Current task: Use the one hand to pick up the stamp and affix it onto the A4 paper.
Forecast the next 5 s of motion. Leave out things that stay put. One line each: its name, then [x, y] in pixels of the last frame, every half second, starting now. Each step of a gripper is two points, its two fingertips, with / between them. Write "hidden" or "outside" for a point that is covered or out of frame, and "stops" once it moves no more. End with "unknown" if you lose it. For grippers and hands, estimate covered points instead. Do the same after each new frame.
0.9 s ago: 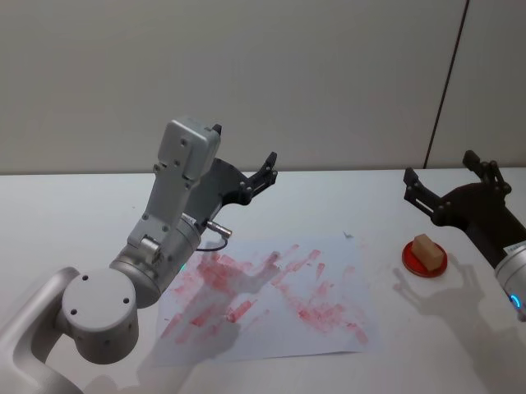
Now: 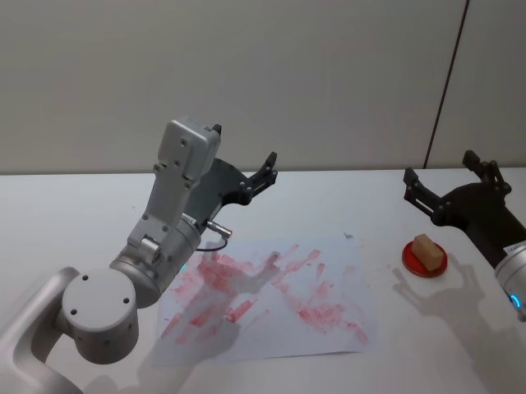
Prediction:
wooden block stamp: [427, 252] [427, 252] [427, 252] [427, 252] [427, 252] [427, 252] [420, 244] [411, 234] [394, 235] [363, 253] [332, 272]
robot's right gripper: [408, 176]/[464, 159] [419, 191]/[474, 175] [450, 237]/[505, 222] [444, 253]/[495, 239] [417, 254]/[464, 238] [406, 250]/[443, 236] [412, 246]/[429, 239] [412, 238]/[422, 234] [376, 211]/[386, 206] [333, 229]/[342, 224] [316, 267]/[324, 260]

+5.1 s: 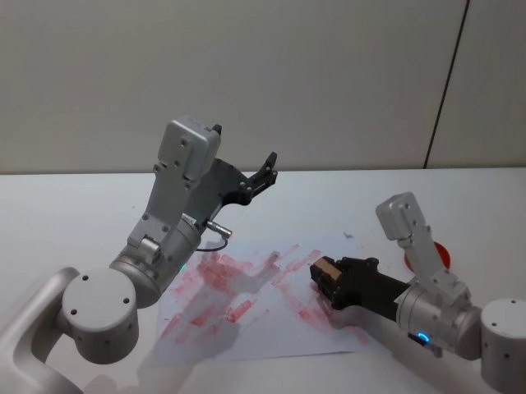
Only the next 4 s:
wooden block stamp: [326, 276] [325, 281] [321, 276] [342, 227] [410, 214] [445, 229] [437, 240] [431, 247] [430, 248]
robot's right gripper: [314, 271]/[322, 265] [312, 281]/[320, 275] [310, 277]/[318, 271] [319, 218]/[328, 213] [394, 207]/[404, 203] [432, 223]/[442, 219] [425, 234]/[435, 229] [419, 238]/[432, 232] [407, 244]/[439, 228]

